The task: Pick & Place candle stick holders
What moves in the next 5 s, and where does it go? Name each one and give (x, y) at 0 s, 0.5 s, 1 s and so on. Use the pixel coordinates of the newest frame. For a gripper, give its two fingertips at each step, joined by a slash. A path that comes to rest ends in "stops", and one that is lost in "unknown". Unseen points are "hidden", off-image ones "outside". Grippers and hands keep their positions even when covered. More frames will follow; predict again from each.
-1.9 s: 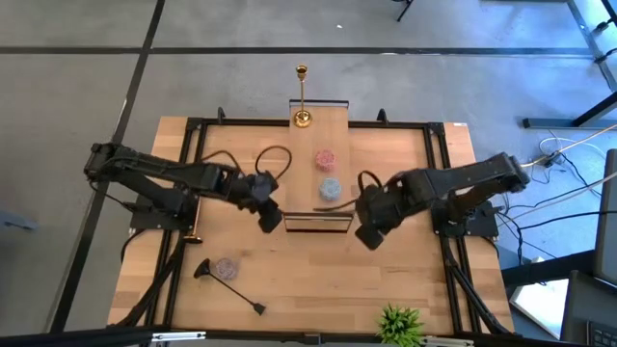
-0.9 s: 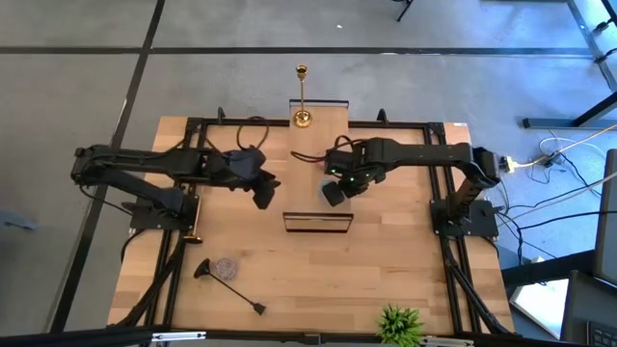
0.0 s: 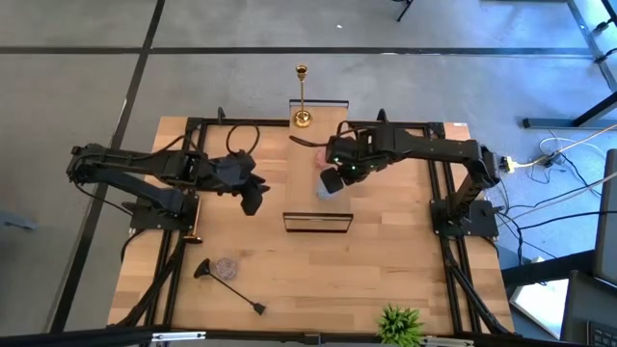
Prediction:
robot's left gripper: (266, 182)/(270, 189) (229, 195)/(234, 201) (212, 188)/(220, 196) (216, 196)/(224, 204) (228, 207)/(233, 215) (230, 229)/(233, 239) (232, 234)/(234, 245) (232, 249)/(232, 260) (239, 253)/(238, 264) (237, 257)/(235, 268) (232, 278)/(226, 289)
robot's right gripper: (344, 180)/(344, 180) (345, 206)/(345, 206) (359, 247)/(364, 242) (356, 275)/(361, 268) (350, 283)/(354, 276) (347, 287)/(351, 279) (342, 286)/(346, 277) (338, 278)/(343, 270) (333, 269)/(338, 261) (330, 262)/(335, 254) (329, 260)/(334, 253)

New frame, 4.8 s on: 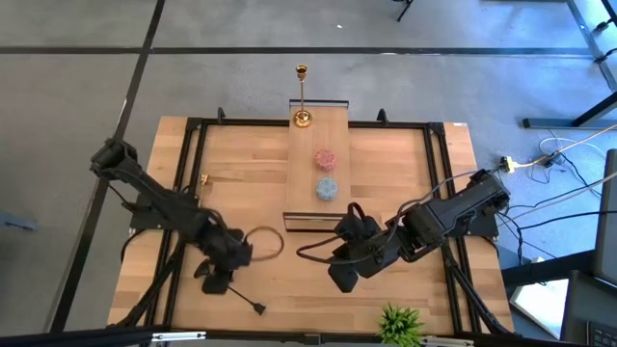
black candlestick holder: (228, 285) (227, 286) (225, 287) (228, 276) (246, 216) (263, 186) (271, 194) (272, 195) (273, 196) (273, 197) (273, 201)
robot's left gripper: (236, 271)/(232, 282) (231, 281)/(224, 292) (231, 287)/(227, 296) (229, 286)/(228, 286) (258, 216)/(258, 216) (271, 182)/(271, 182) (279, 198)/(279, 199) (280, 199)/(280, 200) (280, 201)/(280, 201) stops
robot's right gripper: (329, 260)/(334, 253) (329, 260)/(334, 253) (328, 258)/(333, 251) (326, 254)/(332, 248) (323, 244)/(329, 237) (295, 208)/(302, 200) (279, 200)/(285, 190) (272, 197)/(281, 182) (269, 193)/(277, 179) (262, 198)/(268, 186) (263, 198)/(268, 188)

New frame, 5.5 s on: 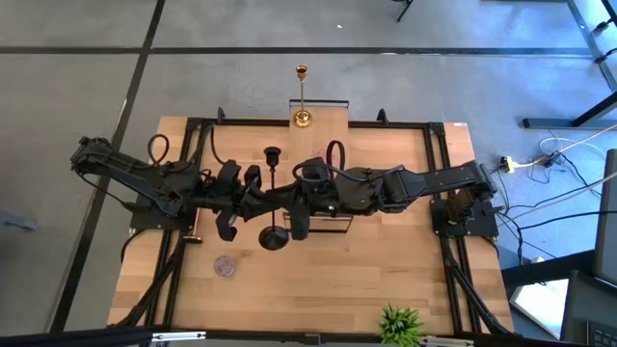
black candlestick holder: (273, 201) (276, 193) (309, 161) (317, 158) (323, 155) (335, 117) (333, 101) (328, 102) (323, 104) (319, 109) (321, 111)
robot's left gripper: (281, 206)/(280, 207) (277, 189)/(275, 197) (262, 171)/(264, 181) (258, 162)/(263, 172) (247, 123)/(255, 128) (243, 109)/(252, 111) (246, 107)/(254, 109) (248, 109)/(256, 110) stops
robot's right gripper: (266, 191)/(267, 190) (270, 187)/(270, 186) (308, 156)/(309, 155) (302, 166)/(303, 164) (324, 151)/(324, 150) (336, 102)/(337, 101) (325, 90)/(326, 89) (320, 93)/(321, 92) (320, 97)/(321, 96) (315, 103)/(316, 102) (318, 104)/(318, 104)

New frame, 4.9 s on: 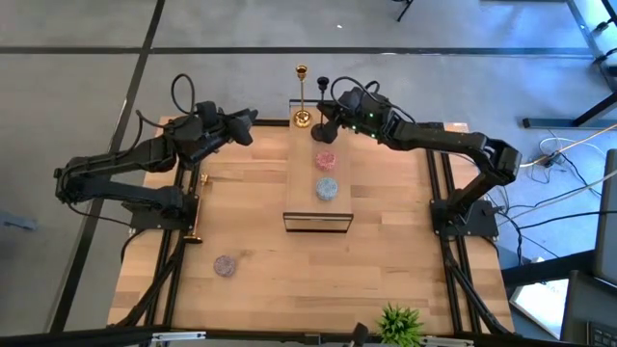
robot's left gripper: (250, 110)/(257, 111) (250, 110)/(257, 111) (251, 109)/(258, 111) (251, 110)/(258, 111) (251, 109)/(258, 111) (251, 109)/(258, 111) (251, 109)/(258, 111) (252, 110)/(259, 112) (256, 117)/(263, 120) (254, 155)/(260, 159) (245, 178)/(251, 184)
robot's right gripper: (317, 105)/(318, 105) (316, 106)/(317, 105) (314, 109)/(314, 108) (315, 107)/(316, 107) (315, 110)/(317, 108) (317, 111)/(321, 107) (316, 115)/(324, 108) (325, 129)/(332, 120) (335, 153)/(338, 141) (339, 187)/(338, 177) (342, 215)/(341, 205)

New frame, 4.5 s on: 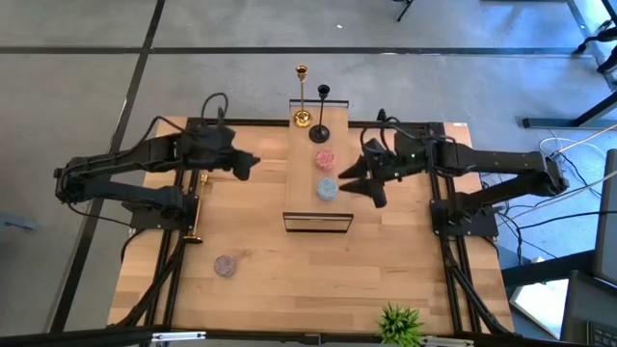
robot's left gripper: (254, 155)/(260, 159) (245, 178)/(251, 184) (240, 222)/(242, 232) (227, 257)/(227, 273) (222, 248)/(225, 268) (217, 248)/(228, 265) (215, 253)/(225, 271) (215, 246)/(225, 263) (205, 248)/(217, 264) (216, 255)/(228, 271) (221, 259)/(232, 276)
robot's right gripper: (339, 187)/(338, 177) (342, 215)/(341, 205) (342, 220)/(342, 209) (342, 215)/(343, 203) (340, 209)/(342, 197) (331, 218)/(334, 207) (334, 234)/(334, 222) (336, 238)/(336, 224) (336, 234)/(337, 220) (336, 230)/(338, 216) (336, 229)/(338, 215)

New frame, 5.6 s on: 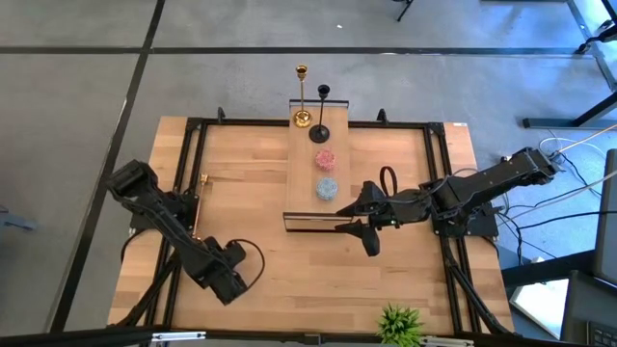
purple candle tin: hidden hidden hidden hidden hidden hidden hidden (287, 168) (295, 169) (300, 173) (302, 173)
robot's left gripper: (224, 261)/(235, 278) (224, 264)/(235, 280) (223, 265)/(235, 281) (224, 269)/(236, 284) (227, 266)/(238, 280) (243, 236)/(255, 250) (270, 187)/(280, 202) (284, 162)/(289, 179) (299, 162)/(298, 179) (301, 168)/(299, 185) (301, 169)/(299, 186)
robot's right gripper: (335, 228)/(337, 214) (335, 228)/(337, 214) (335, 228)/(337, 214) (335, 228)/(337, 214) (335, 228)/(337, 214) (338, 225)/(339, 211) (347, 230)/(347, 215) (346, 202)/(350, 187) (342, 186)/(349, 173) stops

